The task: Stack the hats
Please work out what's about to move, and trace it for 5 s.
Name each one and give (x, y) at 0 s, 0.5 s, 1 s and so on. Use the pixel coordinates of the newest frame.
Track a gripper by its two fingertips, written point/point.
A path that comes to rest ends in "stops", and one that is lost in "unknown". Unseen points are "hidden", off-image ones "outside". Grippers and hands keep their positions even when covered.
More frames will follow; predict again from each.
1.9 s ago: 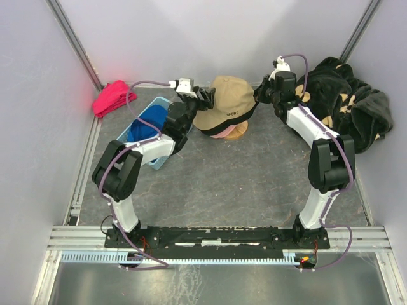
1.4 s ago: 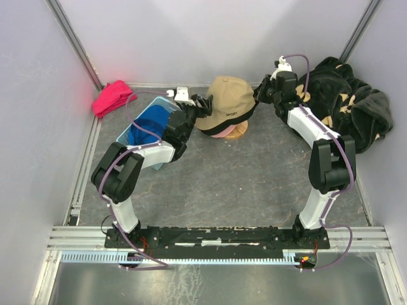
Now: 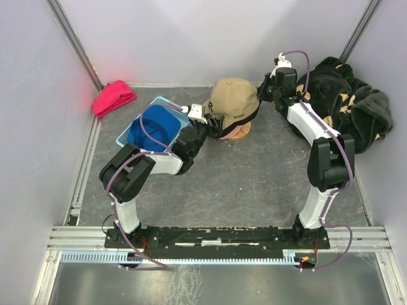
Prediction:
robot's left gripper: (211, 113)/(223, 116) (211, 115)/(224, 118) (209, 114)/(223, 117) (206, 109)/(222, 110) (201, 106)/(218, 107) (182, 100)/(201, 97) (149, 89)/(168, 75) (126, 91)/(145, 71) (122, 92)/(142, 73) (115, 94)/(135, 74) (114, 95)/(133, 75)
robot's right gripper: (258, 91)/(258, 91) (258, 92)/(258, 92) (259, 91)/(261, 92) (261, 88)/(263, 89) (266, 82)/(270, 85) (266, 65)/(272, 68) (200, 76)/(207, 72) (164, 134)/(169, 129) (156, 152)/(160, 146) (150, 159)/(154, 151) (146, 160)/(150, 151)

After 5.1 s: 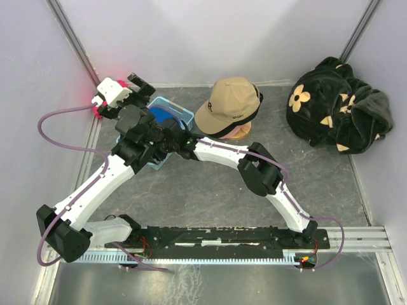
blue cap: (153, 129) (153, 129) (153, 129) (150, 126) (146, 123) (160, 105) (172, 94) (186, 87) (199, 80) (202, 82) (205, 85)
robot's left gripper: (115, 96)/(133, 76) (114, 95)/(132, 75) (111, 96)/(129, 75) (105, 99)/(121, 78) (102, 104)/(117, 81) (107, 108)/(122, 87) (118, 111)/(132, 91) (125, 113)/(139, 94) (131, 113)/(145, 95) (138, 109)/(153, 93) (143, 107)/(159, 91)
robot's right gripper: (145, 160)/(149, 152) (144, 155)/(145, 153) (143, 148)/(143, 148) (142, 115)/(142, 115) (135, 96)/(135, 96) (151, 72)/(151, 72) (169, 58)/(169, 58) (194, 65)/(194, 65) (209, 52)/(209, 52) (225, 65)/(225, 65) (231, 67)/(231, 67)

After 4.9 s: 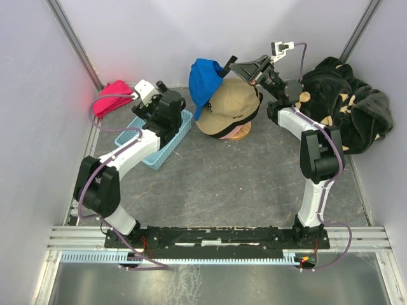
blue cap: (205, 85) (211, 90) (217, 91) (221, 92) (223, 93) (223, 96) (224, 97) (226, 97) (228, 98) stops
robot's left gripper: (142, 107)/(158, 91) (154, 121)/(171, 110) (171, 119)/(191, 115) (177, 121)/(198, 119) (174, 108)/(195, 104) (170, 96)/(190, 92) (177, 91)/(198, 88) (185, 89)/(204, 88) (191, 92)/(211, 92) stops
robot's right gripper: (230, 65)/(230, 65) (239, 76)/(239, 76) (250, 74)/(250, 74) (258, 74)/(258, 74) (261, 79)/(261, 79) (261, 86)/(261, 86) (264, 92)/(264, 92) (264, 96)/(264, 96) (265, 98)/(266, 99) (266, 97)/(268, 100) (267, 89)/(271, 92)

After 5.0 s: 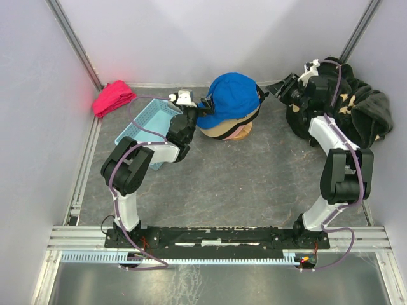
robot's left gripper: (193, 93)/(213, 94) (194, 93)/(214, 95) (196, 94)/(215, 95) (196, 99)/(215, 101) (198, 104)/(216, 106) (198, 109)/(217, 110) (202, 117)/(220, 119) (204, 120)/(222, 122) (203, 125)/(222, 128) (187, 124)/(207, 124) (171, 110)/(187, 103)
robot's right gripper: (267, 88)/(272, 91) (259, 84)/(265, 87) (260, 89)/(261, 89) (259, 90)/(259, 90) (258, 92)/(258, 92) (257, 93)/(257, 93) (257, 95)/(257, 95) (257, 96)/(257, 96) (257, 96)/(258, 96) stops

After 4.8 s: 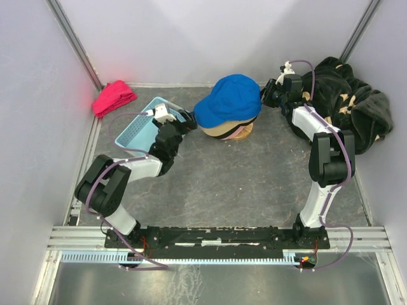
robot's left gripper: (175, 117)/(193, 112) (177, 107)/(189, 99) (187, 116)/(195, 107) (193, 111)/(197, 105) (194, 109)/(197, 104) (195, 110)/(195, 109) (194, 109)/(194, 109) (195, 116)/(195, 116) (197, 122)/(197, 122) (198, 124)/(198, 124) (196, 132)/(198, 127)

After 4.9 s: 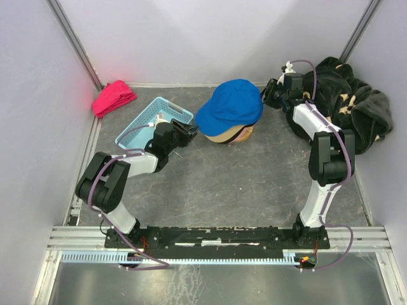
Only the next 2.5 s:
robot's left gripper: (196, 132)/(199, 127) (194, 128)/(197, 123) (194, 125)/(198, 120) (193, 124)/(197, 119) (184, 111)/(191, 106) (162, 110)/(173, 107)
robot's right gripper: (257, 98)/(263, 101) (260, 96)/(267, 99) (263, 91)/(269, 95) (264, 88)/(270, 92) (273, 83)/(280, 87) (272, 98)/(293, 103)

